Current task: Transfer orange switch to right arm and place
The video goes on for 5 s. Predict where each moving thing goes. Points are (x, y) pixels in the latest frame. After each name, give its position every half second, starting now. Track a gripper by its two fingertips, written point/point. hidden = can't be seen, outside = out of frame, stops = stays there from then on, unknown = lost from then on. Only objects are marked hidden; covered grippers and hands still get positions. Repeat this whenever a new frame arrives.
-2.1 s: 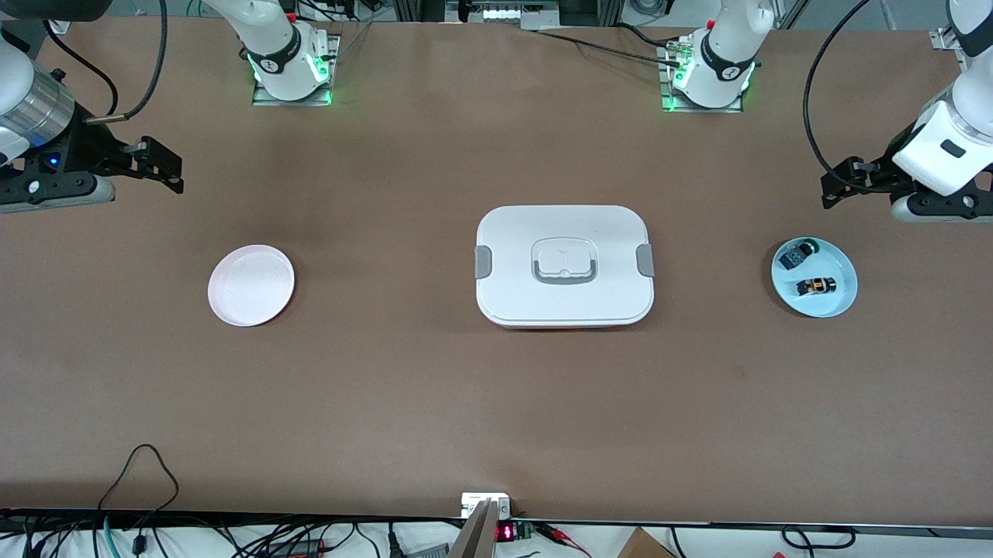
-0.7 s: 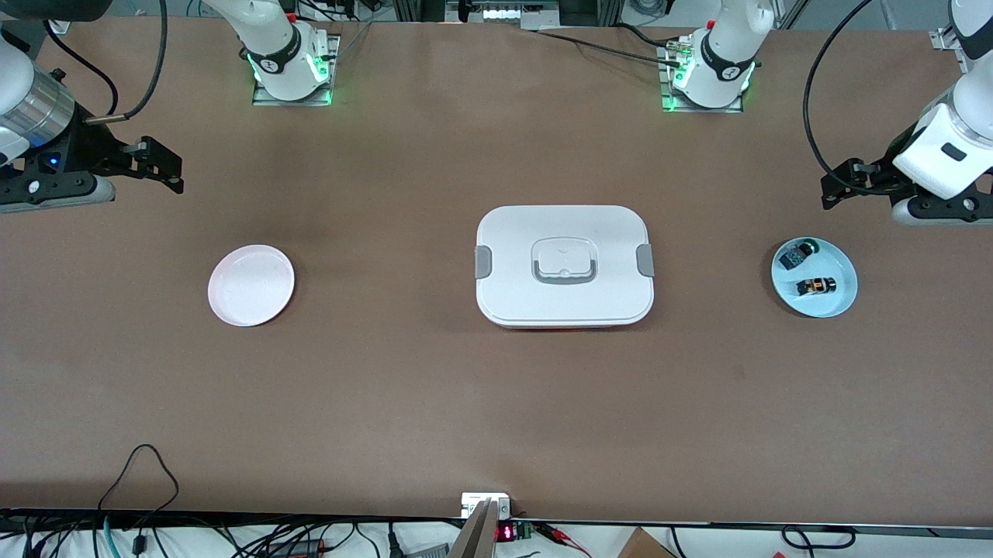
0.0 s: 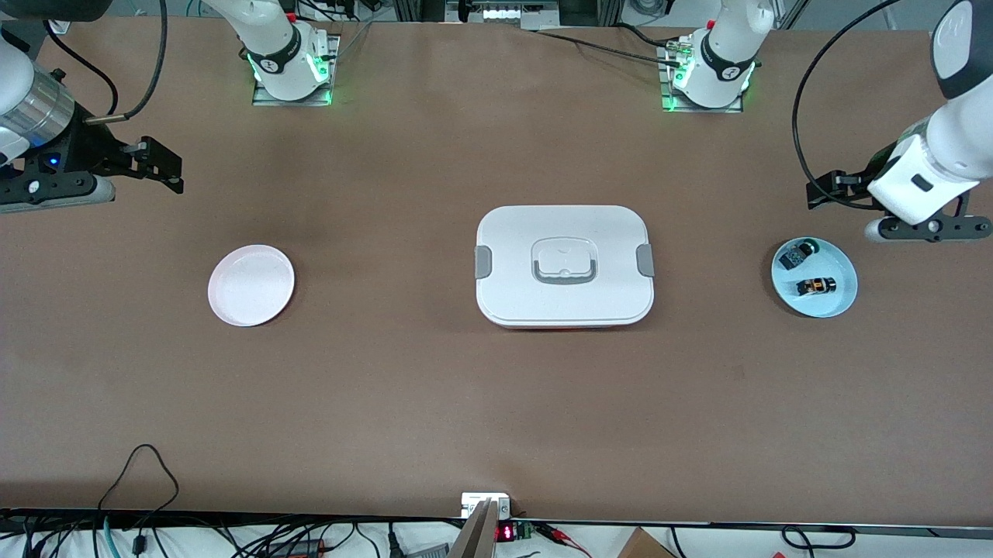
orange and black switch: (816, 287) (816, 287) (816, 287) (816, 287) (816, 287) (816, 287) (816, 287) (817, 284) (824, 272) (824, 254) (789, 250)
robot's left gripper: (811, 203)/(870, 203) (817, 210)/(871, 204) (813, 257)/(858, 246) (804, 284)/(845, 273) (800, 293)/(840, 286) (803, 292)/(841, 286) (797, 293)/(835, 287) (799, 292)/(827, 288) (814, 282)/(844, 278) (808, 255)/(839, 254) (776, 248)/(800, 259)
robot's right gripper: (115, 195)/(177, 188) (115, 195)/(177, 189) (115, 195)/(177, 189) (115, 195)/(177, 189) (115, 195)/(177, 189) (115, 195)/(177, 189) (115, 195)/(177, 189) (115, 195)/(177, 189) (115, 195)/(177, 189) (116, 195)/(178, 189) (149, 221)/(206, 214)

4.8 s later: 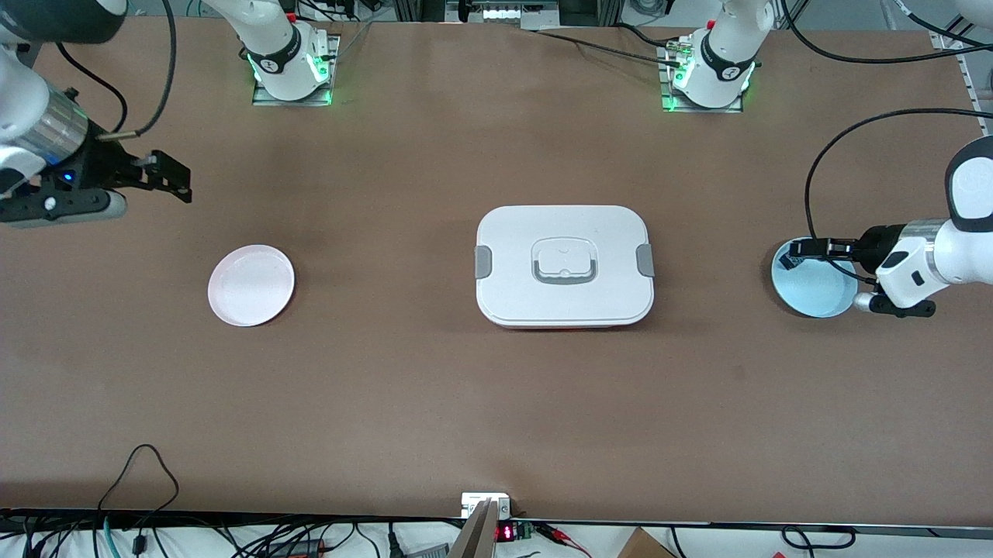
orange and black switch: (808, 248) (752, 254) (690, 258) (597, 267) (543, 258) (520, 251) (512, 250) (512, 250) (513, 253) (513, 255) (499, 260)
robot's left gripper: (791, 250)/(819, 254) (744, 245)/(753, 267) (681, 235)/(678, 274) (589, 241)/(588, 288) (528, 237)/(530, 284) (508, 227)/(510, 272) (501, 225)/(503, 270) (501, 225)/(503, 270) (501, 229)/(504, 274) (501, 229)/(504, 274) (503, 220)/(508, 280)
robot's right gripper: (127, 205)/(187, 198) (170, 231)/(225, 223) (242, 216)/(285, 204) (347, 210)/(368, 201) (423, 216)/(432, 214) (480, 217)/(488, 217) (506, 215)/(516, 215) (515, 223)/(521, 221) (518, 226)/(521, 224) stops

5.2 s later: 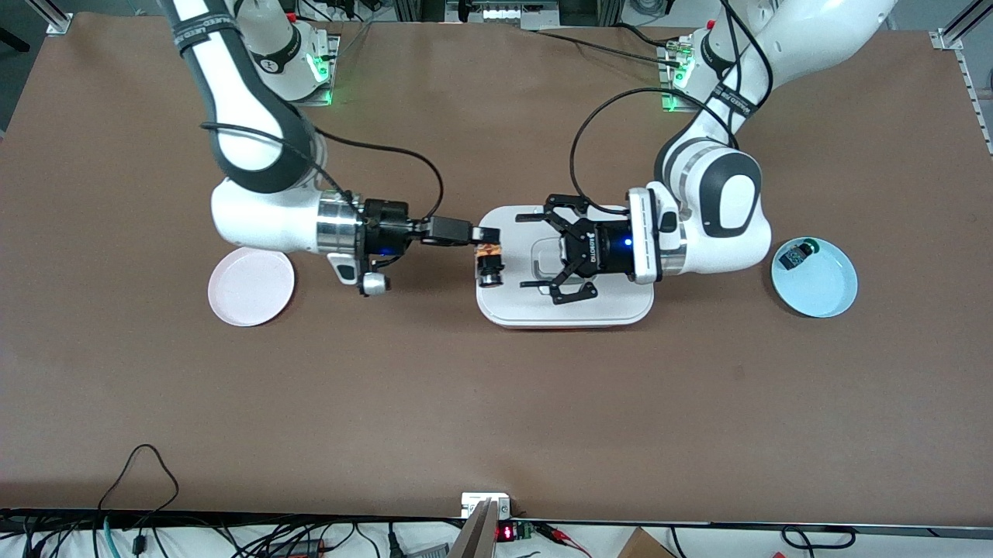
orange and black switch: (489, 263) (408, 266) (335, 271) (285, 282) (247, 294) (250, 292) stops
robot's left gripper: (515, 222)/(519, 283) (571, 219)/(567, 279) (626, 202)/(621, 257) (691, 209)/(699, 258) (797, 235)/(829, 280) (844, 257)/(907, 294) (843, 268)/(916, 279) (830, 249)/(892, 247) (828, 223)/(890, 221) (826, 225)/(888, 223) (814, 215)/(877, 215)
robot's right gripper: (495, 237)/(499, 236) (407, 241)/(411, 237) (327, 250)/(338, 243) (255, 271)/(271, 264) (233, 281)/(248, 277) (229, 276)/(244, 274) (240, 272)/(254, 271) (233, 277)/(261, 276) (175, 267)/(223, 263) (116, 239)/(174, 232) (117, 204)/(177, 194)

